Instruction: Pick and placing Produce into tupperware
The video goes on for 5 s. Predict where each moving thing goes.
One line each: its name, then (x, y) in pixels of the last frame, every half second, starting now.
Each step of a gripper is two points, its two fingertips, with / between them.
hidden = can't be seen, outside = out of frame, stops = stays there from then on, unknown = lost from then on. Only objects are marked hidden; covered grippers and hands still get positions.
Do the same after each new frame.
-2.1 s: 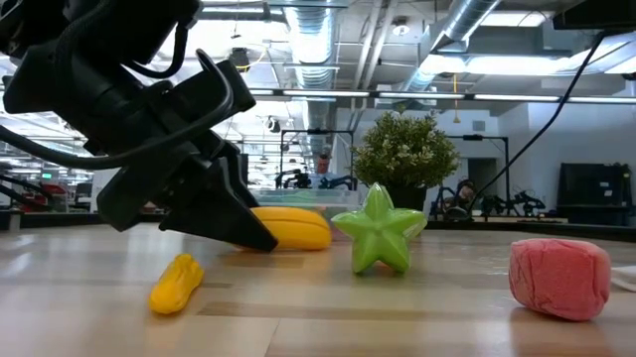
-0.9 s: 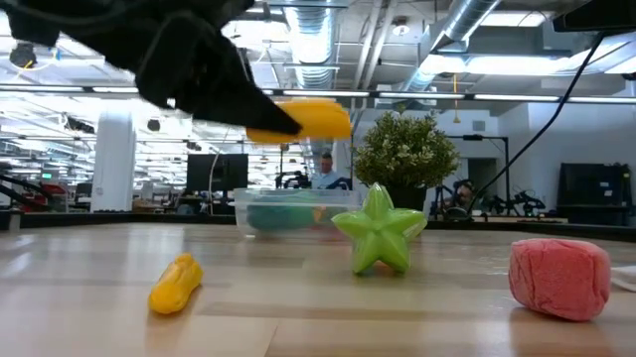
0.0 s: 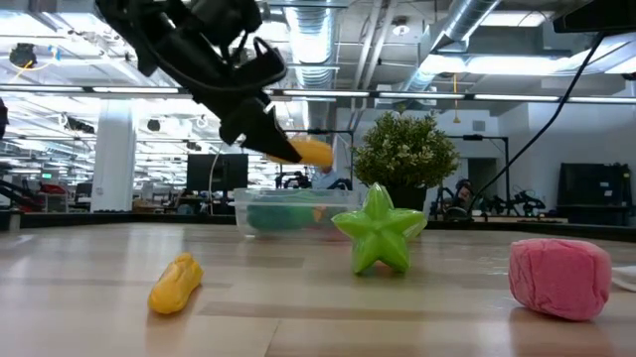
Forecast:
yellow banana bunch: (299, 153) (298, 159) (300, 161) (324, 197) stops
robot's left gripper: (296, 153)/(297, 159) (295, 162)/(295, 165) (296, 161)/(296, 164) (296, 161)/(296, 164) (298, 147)/(289, 145) (242, 120)/(211, 112) (206, 101)/(169, 94) (203, 76)/(166, 67) (202, 82)/(165, 74) (198, 91)/(162, 84) (197, 93)/(162, 85)
robot's right gripper: (566, 24)/(556, 27) (566, 24)/(556, 27) (566, 24)/(556, 27) (566, 24)/(556, 27) (550, 69)/(542, 73) (477, 153)/(473, 150) (454, 200)/(454, 195) (422, 199)/(421, 204) (401, 228)/(401, 230) (382, 238)/(383, 239) (383, 238)/(383, 239)

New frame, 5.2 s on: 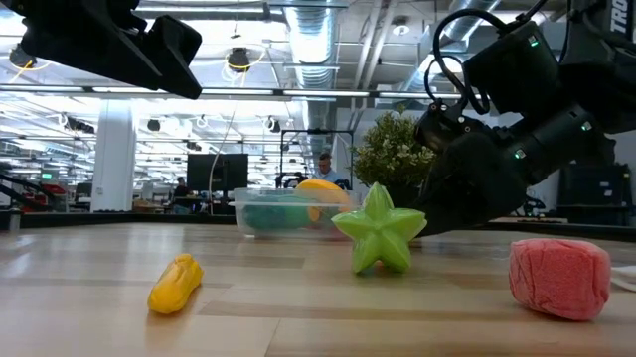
small pink fruit: hidden hidden (357, 147) (336, 122) (307, 150) (308, 176) (295, 225) stops
robot's left gripper: (197, 93)/(161, 86) (197, 93)/(161, 86) (197, 94)/(161, 86) (196, 95)/(160, 87) (193, 101)/(158, 94) (191, 105)/(156, 98) (192, 106)/(158, 99) (208, 144)/(161, 144) (220, 177)/(144, 172) (228, 172)/(152, 168) (238, 211)/(158, 219)
robot's right gripper: (383, 238)/(383, 239) (373, 225)/(372, 226) (350, 128)/(349, 133) (329, 124)/(331, 127) (297, 154)/(301, 155) (301, 167)/(305, 167) (300, 152)/(305, 153) (377, 89)/(365, 98) (458, 109)/(441, 113) (458, 105)/(443, 109) (459, 106)/(445, 109)

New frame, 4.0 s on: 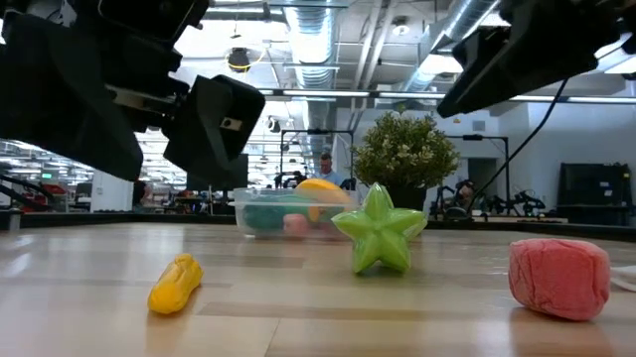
small yellow corn: (176, 284) (176, 284) (176, 284) (176, 284) (176, 284) (186, 282) (202, 280) (219, 278) (233, 263) (260, 218) (266, 148)
robot's left gripper: (220, 177)/(144, 172) (228, 172)/(152, 168) (238, 211)/(158, 219) (239, 212)/(152, 221) (230, 256)/(137, 272) (227, 269)/(168, 281) (216, 272)/(182, 279) (216, 272)/(194, 277) (218, 265)/(198, 269) (241, 215)/(227, 217) (246, 155)/(238, 158)

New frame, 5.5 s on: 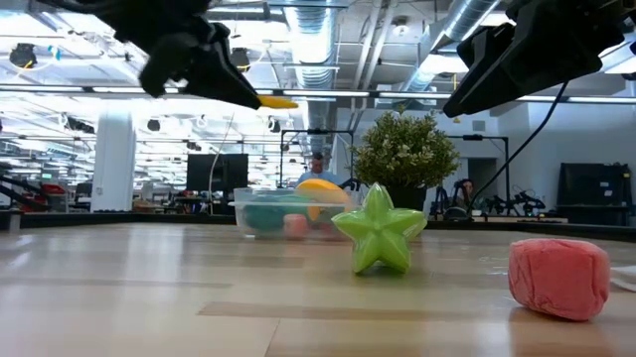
small yellow corn: (274, 102) (279, 148) (282, 165) hidden hidden hidden hidden hidden hidden hidden hidden
robot's left gripper: (259, 102)/(258, 105) (264, 148)/(266, 149) (265, 164)/(268, 164) (267, 167)/(270, 166) (269, 166)/(274, 164) (279, 117)/(271, 108) (238, 111)/(222, 103) (232, 121)/(216, 114) (222, 134)/(206, 128) (205, 141)/(187, 135) (206, 144)/(189, 139)
robot's right gripper: (462, 110)/(448, 112) (463, 110)/(448, 113) (463, 112)/(449, 114) (464, 112)/(449, 114) (466, 115)/(452, 118) (460, 129)/(443, 132) (440, 135)/(410, 148) (432, 101)/(380, 111) (424, 121)/(363, 125) (407, 190)/(351, 186) (403, 205)/(351, 202)

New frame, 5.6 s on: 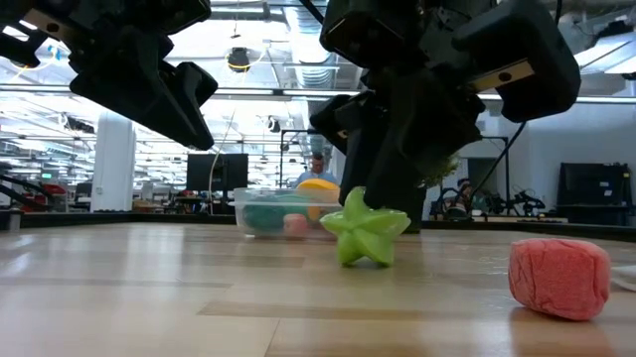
green starfruit: (365, 228) (364, 229) (368, 229) (372, 229) (390, 228) (390, 228) (389, 228) (388, 228) (388, 228) (392, 227) (392, 211)
robot's right gripper: (370, 203)/(350, 204) (363, 202)/(354, 202) (368, 205)/(361, 205) (371, 195)/(369, 195) (401, 197)/(368, 202) (416, 204)/(359, 213) (413, 213)/(356, 221) (413, 228)/(359, 232) (410, 229)/(362, 232) (409, 228)/(365, 231) (430, 225)/(386, 230)

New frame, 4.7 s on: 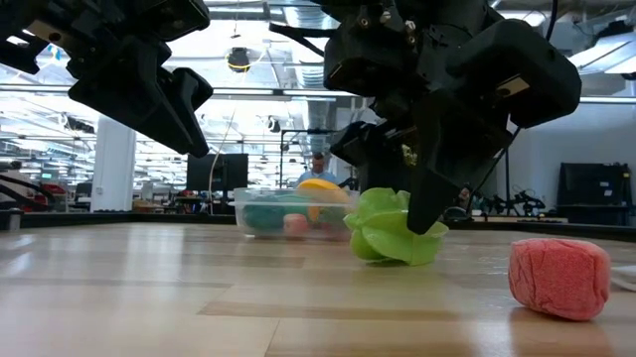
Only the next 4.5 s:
green starfruit: (395, 227) (390, 200) (385, 173) (365, 155) (351, 156) (337, 152) (323, 147) (312, 142) (300, 140) (298, 144)
robot's left gripper: (204, 153)/(189, 150) (204, 153)/(189, 150) (203, 153)/(188, 150) (199, 153)/(183, 150) (192, 156)/(175, 153) (193, 156)/(176, 154) (192, 157)/(175, 155) (192, 157)/(175, 155) (191, 157)/(173, 155) (182, 158)/(163, 156)
robot's right gripper: (415, 230)/(371, 233) (428, 216)/(385, 222) (414, 182)/(380, 189) (371, 159)/(350, 158) (352, 162)/(339, 155) (336, 159)/(326, 151) (314, 151)/(307, 142) (314, 150)/(306, 142) (297, 144)/(293, 137) (292, 151)/(290, 145)

